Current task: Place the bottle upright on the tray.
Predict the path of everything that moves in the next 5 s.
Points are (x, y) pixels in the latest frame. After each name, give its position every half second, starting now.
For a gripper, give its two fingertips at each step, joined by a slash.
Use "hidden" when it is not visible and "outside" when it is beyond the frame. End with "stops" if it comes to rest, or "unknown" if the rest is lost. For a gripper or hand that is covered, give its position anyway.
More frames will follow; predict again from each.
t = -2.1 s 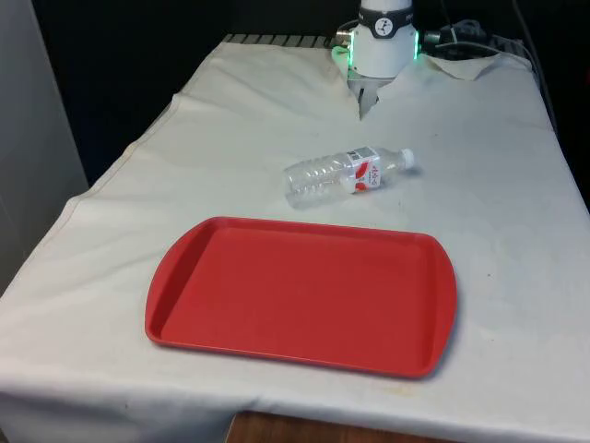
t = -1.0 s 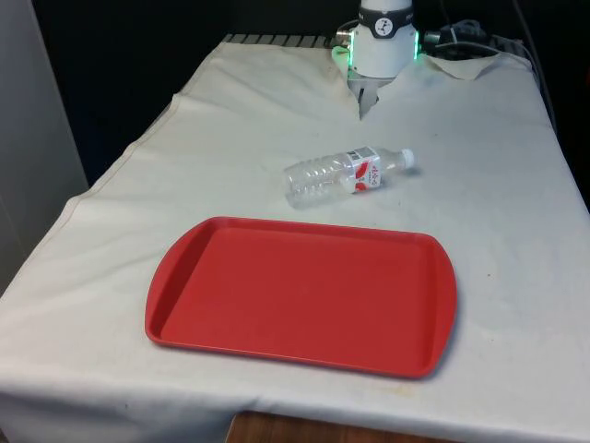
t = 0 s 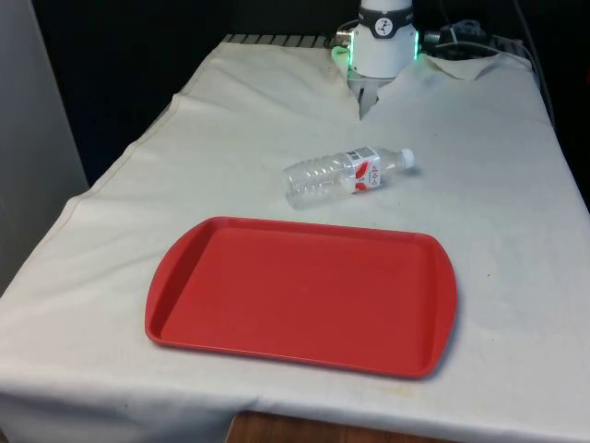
black robot gripper: outside outside outside outside outside (333, 21)/(400, 19) (333, 32)/(400, 29) (333, 43)/(398, 40) (333, 54)/(396, 51) (333, 61)/(395, 57) (333, 67)/(393, 64)

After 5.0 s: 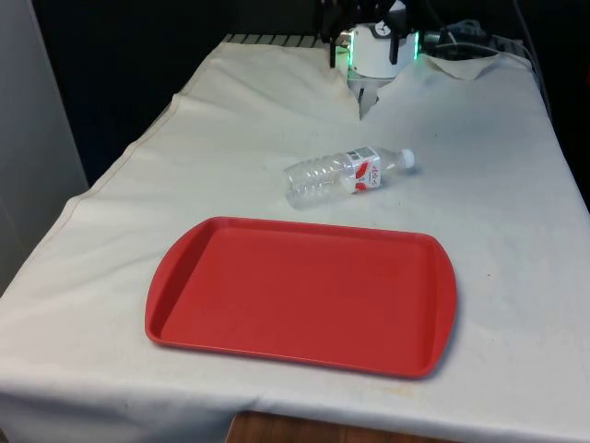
black robot gripper: (333, 67)/(393, 64) (331, 73)/(389, 68) (329, 79)/(386, 74) (328, 86)/(383, 81) (328, 93)/(380, 87) (331, 101)/(380, 94) (334, 107)/(381, 98) (334, 111)/(377, 101) (335, 113)/(374, 103) (333, 116)/(369, 104) (331, 117)/(363, 105)

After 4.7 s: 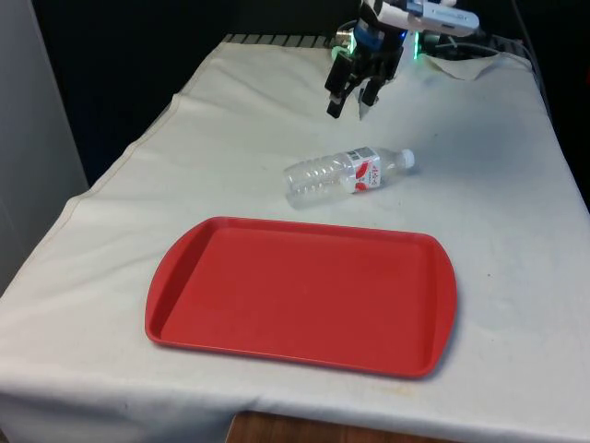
black robot gripper: (332, 116)/(366, 104) (330, 118)/(360, 105) (329, 120)/(355, 106) (328, 121)/(349, 106) (328, 124)/(345, 108) (329, 127)/(340, 110) (330, 130)/(337, 111) (333, 133)/(335, 113) (338, 138)/(335, 116) (344, 142)/(337, 119) (351, 147)/(338, 122)

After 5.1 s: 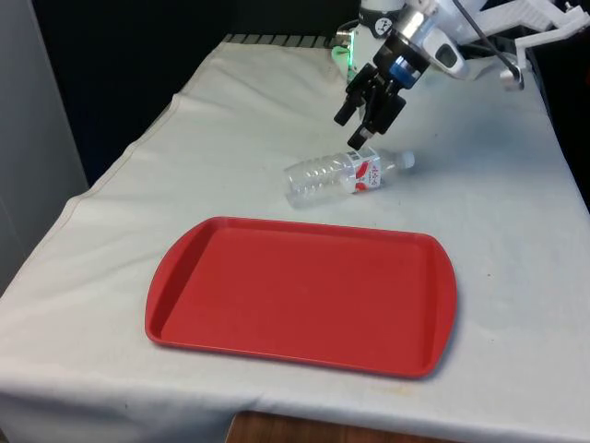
black robot gripper: (352, 148)/(338, 123) (366, 155)/(346, 130) (379, 162)/(353, 137) (388, 171)/(360, 146) (388, 171)/(359, 146) (385, 175)/(358, 149) (381, 180)/(355, 154) (377, 185)/(352, 158) (372, 189)/(349, 162) (364, 187)/(347, 166) (361, 182)/(345, 164)

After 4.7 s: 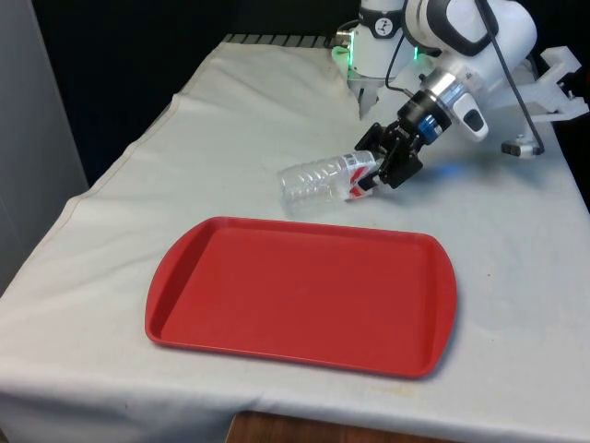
clear plastic bottle: (340, 177) (339, 170) (337, 162) (335, 153) (333, 149) (327, 144) (319, 142) (307, 137) (295, 134) (290, 142) (286, 149)
black robot gripper: (361, 186)/(346, 168) (360, 179)/(345, 161) (359, 172)/(344, 153) (358, 164)/(343, 145) (356, 159)/(342, 140) (351, 154)/(337, 136) (343, 151)/(332, 133) (331, 146)/(323, 128) (318, 142)/(315, 124) (313, 149)/(315, 129) (309, 153)/(315, 133)

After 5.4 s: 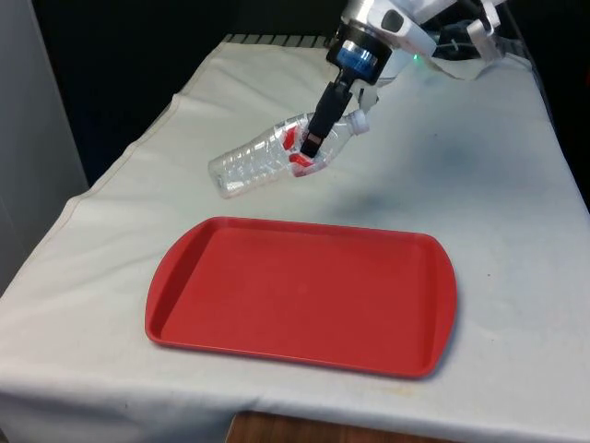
clear plastic bottle: (284, 152) (283, 162) (275, 155) (267, 150) (262, 144) (260, 142) (259, 140) (255, 141) (250, 144) (248, 144) (254, 138)
black robot gripper: (307, 154)/(316, 136) (306, 162)/(316, 143) (296, 154)/(311, 136) (289, 147)/(306, 130) (284, 139)/(304, 123) (282, 134)/(303, 120) (279, 130)/(303, 116) (273, 130)/(299, 117) (266, 130)/(295, 120) (261, 128)/(292, 121) (263, 121)/(293, 116)

